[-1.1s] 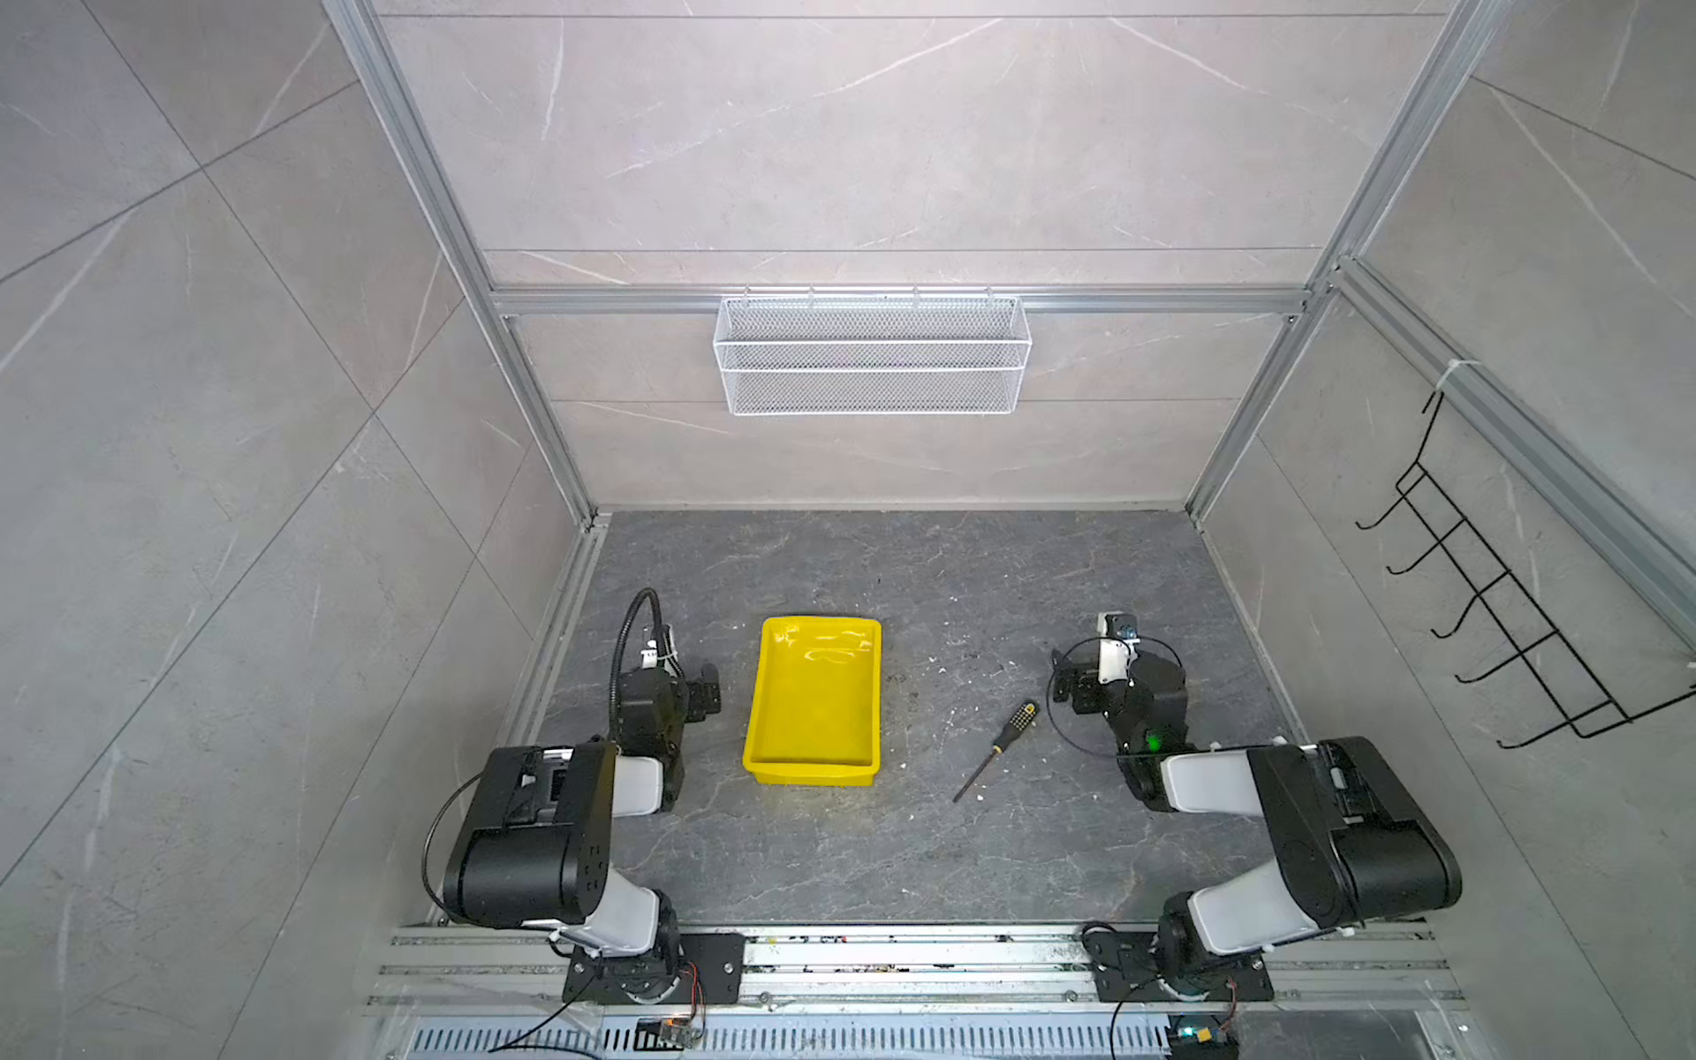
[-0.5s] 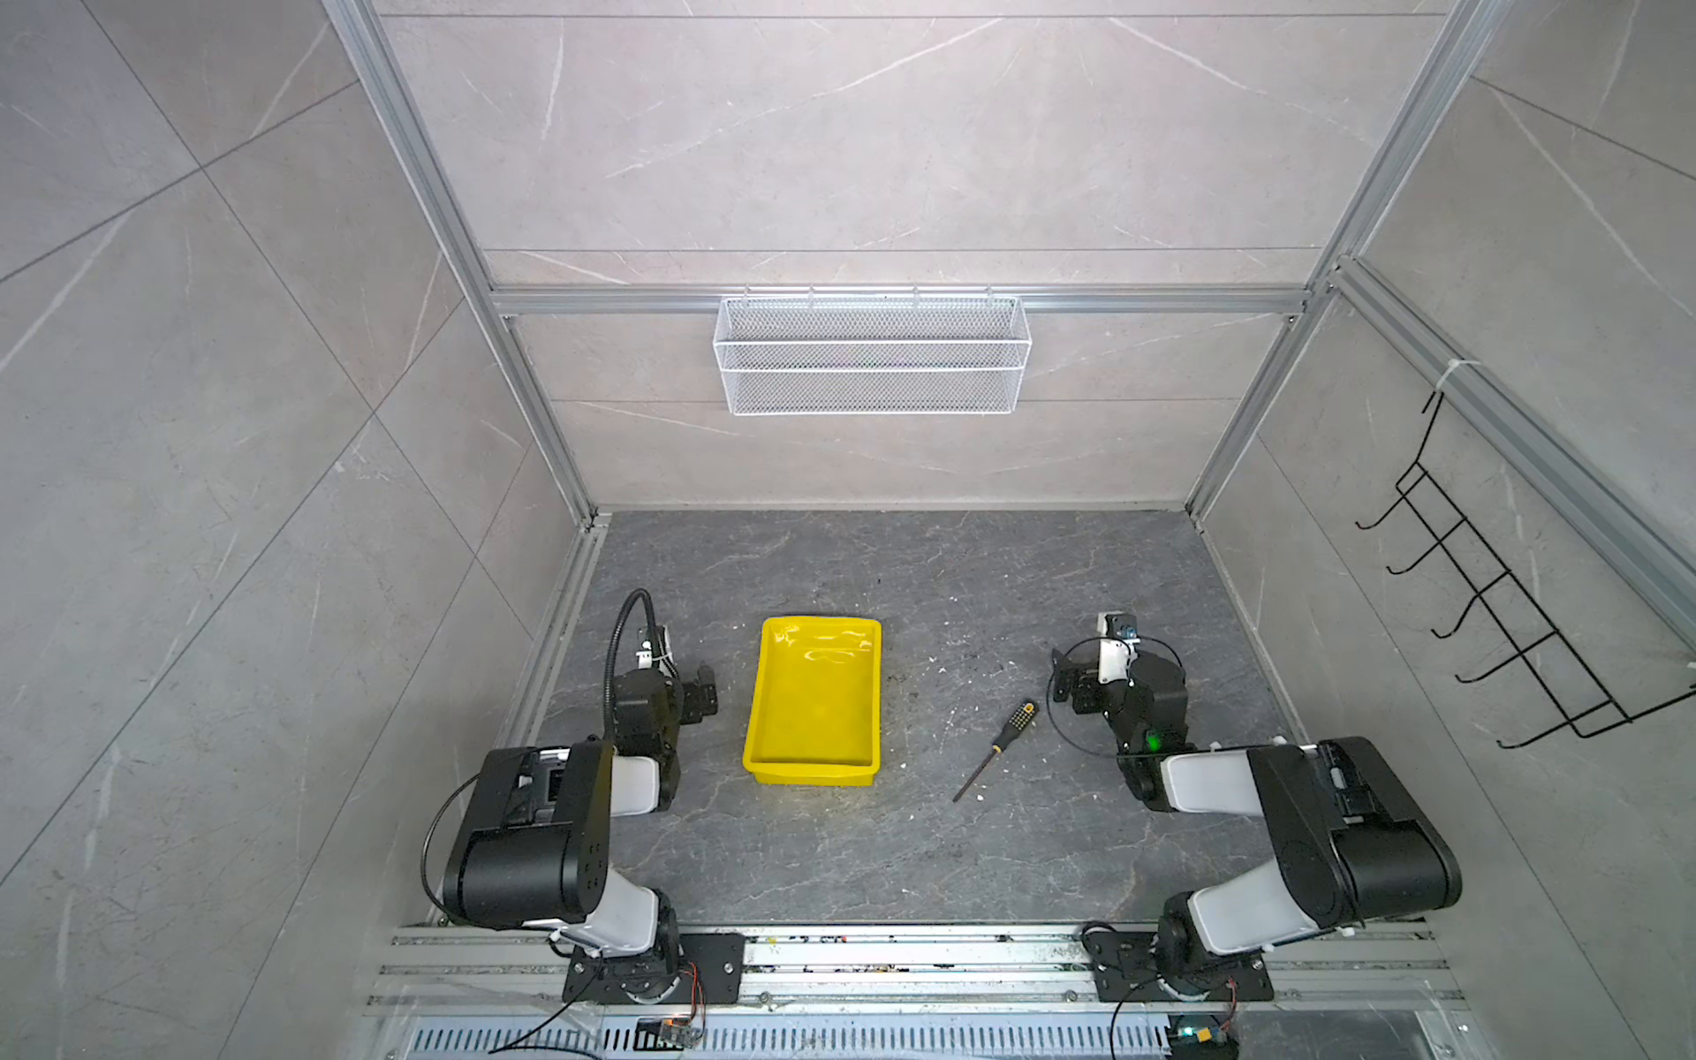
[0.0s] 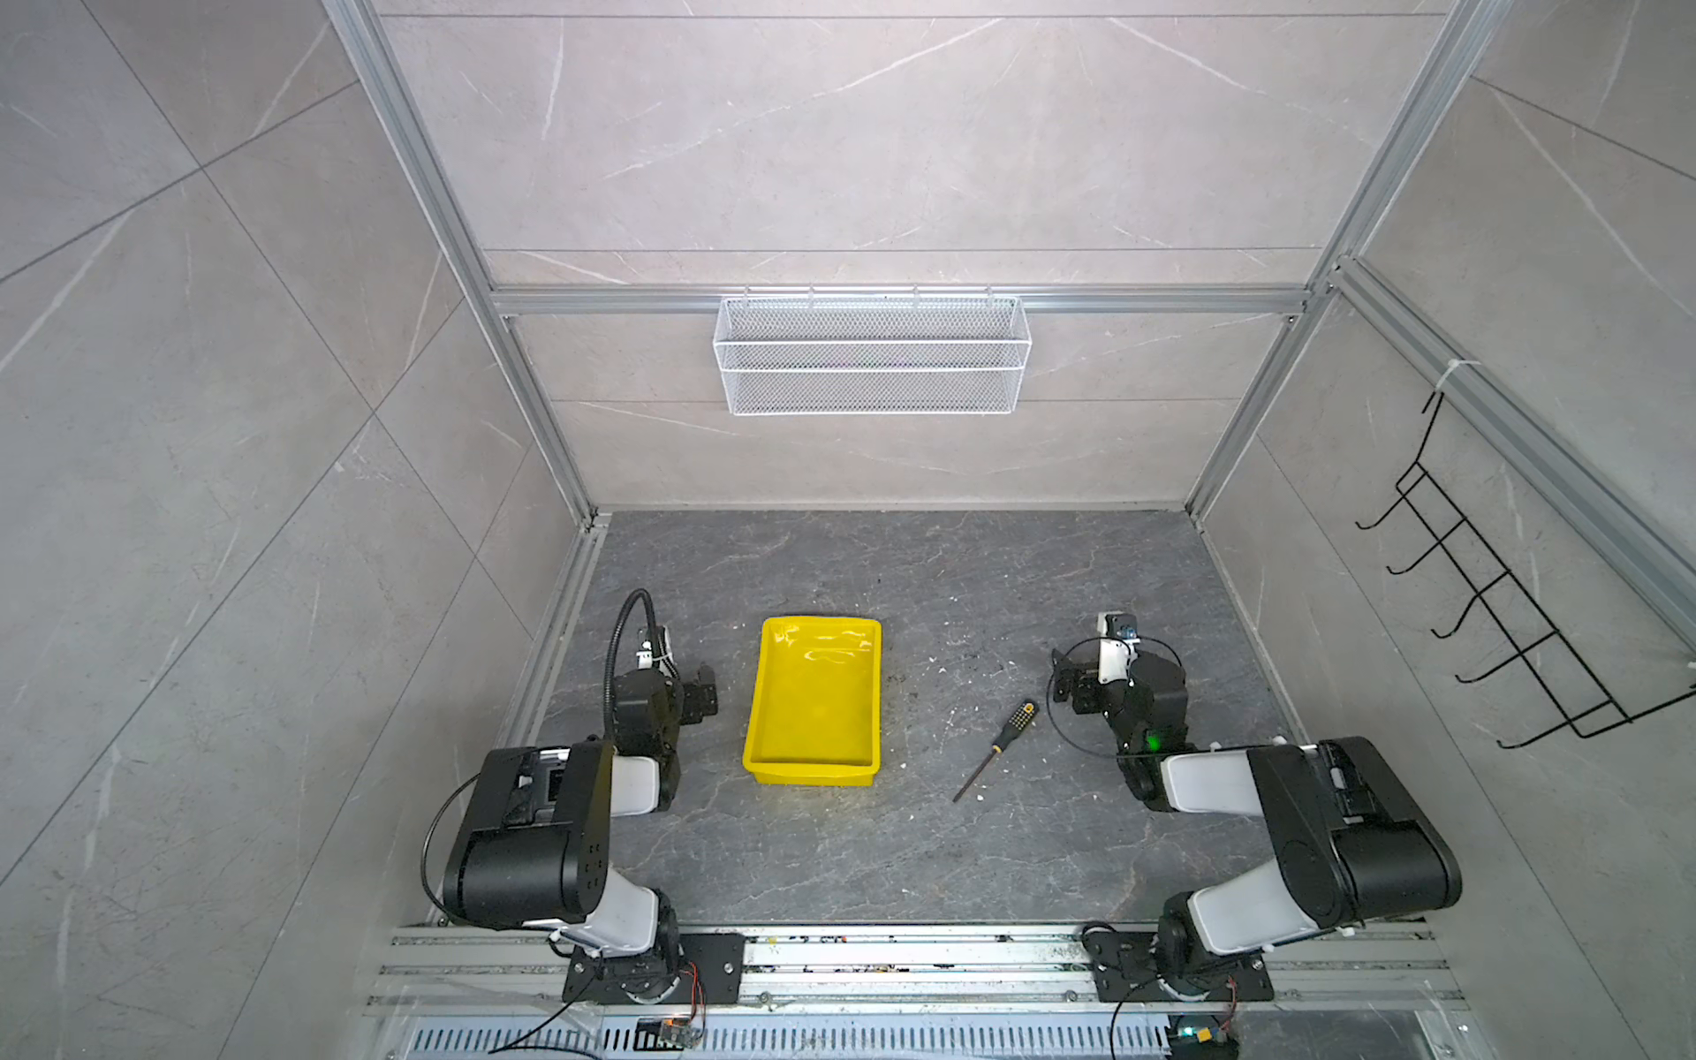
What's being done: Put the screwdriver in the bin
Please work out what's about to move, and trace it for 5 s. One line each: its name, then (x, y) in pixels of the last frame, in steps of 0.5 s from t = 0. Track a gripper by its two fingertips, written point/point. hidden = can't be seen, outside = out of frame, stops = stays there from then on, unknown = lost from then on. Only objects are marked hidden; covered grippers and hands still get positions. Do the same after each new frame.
black and yellow screwdriver: (999, 750) (999, 750) (999, 750) (999, 750) (999, 750) (991, 739) (996, 741) (954, 722) (897, 695) (839, 690) (819, 703)
left gripper: (708, 668)/(713, 694) (707, 658)/(714, 686) (690, 629)/(704, 664) (671, 670)/(691, 704) (664, 690)/(688, 722) (669, 685)/(693, 715) (668, 676)/(690, 711) (669, 672)/(689, 711) (670, 671)/(689, 712) (674, 662)/(693, 703) (678, 666)/(696, 700)
right gripper: (1055, 655)/(1055, 689) (1069, 637)/(1066, 676) (1132, 564)/(1116, 608) (1135, 613)/(1111, 649) (1054, 684)/(1041, 718) (1018, 694)/(1017, 727) (1010, 704)/(1020, 722) (959, 686)/(973, 697) (895, 660)/(910, 667) (833, 660)/(852, 665) (807, 673)/(836, 679)

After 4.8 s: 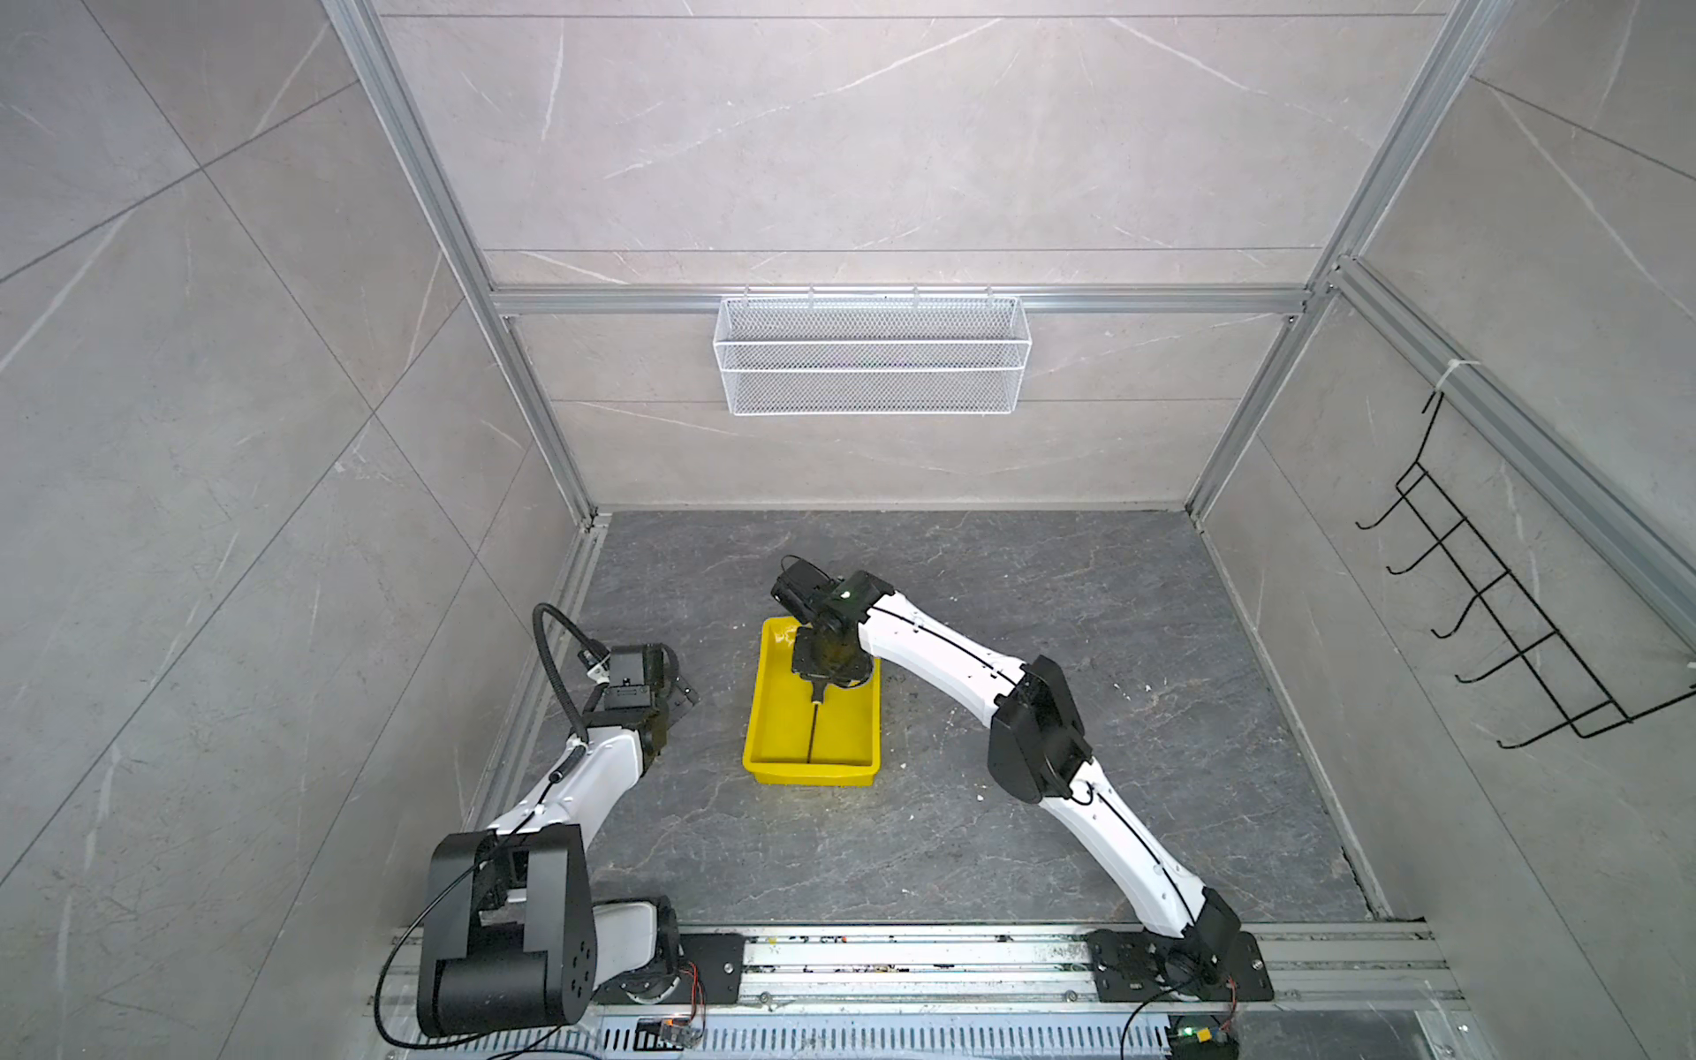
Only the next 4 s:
left gripper: (676, 662)/(694, 700) (681, 670)/(700, 700) (684, 674)/(703, 705) (687, 676)/(706, 708) (689, 678)/(707, 708) (689, 678)/(708, 705) (717, 657)/(729, 688) (715, 666)/(723, 696) (708, 670)/(713, 700)
right gripper: (811, 676)/(830, 681) (800, 668)/(845, 676) (794, 602)/(812, 623) (856, 587)/(858, 617) (1022, 650)/(1022, 684) (1067, 654)/(1065, 686) stops

